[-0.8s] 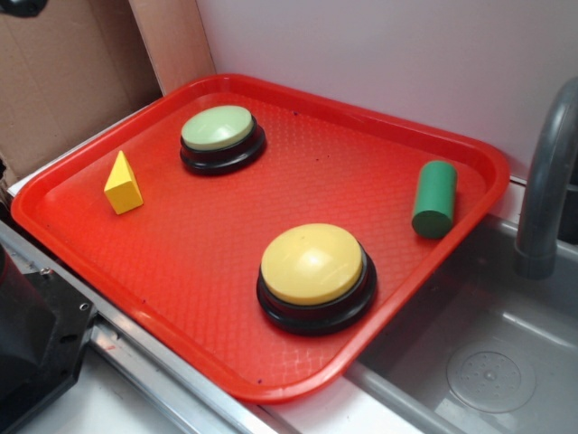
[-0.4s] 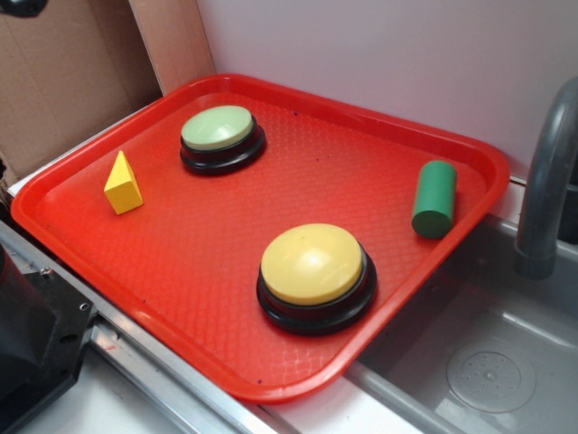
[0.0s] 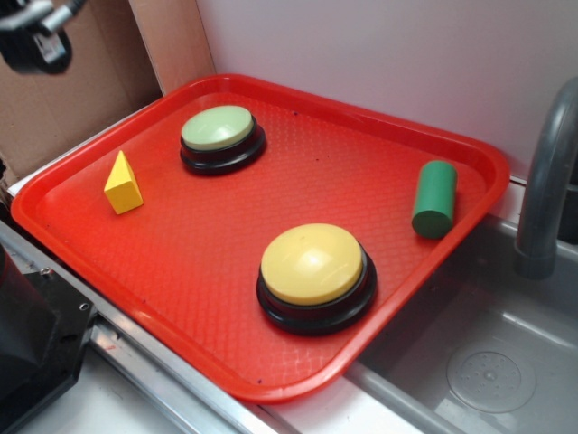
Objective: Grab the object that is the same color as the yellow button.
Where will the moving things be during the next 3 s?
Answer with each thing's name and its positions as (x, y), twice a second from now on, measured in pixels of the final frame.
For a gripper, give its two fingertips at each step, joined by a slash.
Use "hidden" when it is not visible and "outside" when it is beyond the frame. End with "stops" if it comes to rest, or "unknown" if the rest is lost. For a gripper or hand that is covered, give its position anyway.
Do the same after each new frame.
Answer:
yellow triangular block: (123, 185) (123, 185) (123, 185) (123, 185) (123, 185) (79, 151) (56, 68)
robot's right gripper: outside/(49, 66) (30, 139)/(102, 142) (69, 175)/(136, 174) (96, 189)/(157, 186) (108, 196)/(160, 193) (90, 173)/(127, 171) (68, 82)/(111, 84)

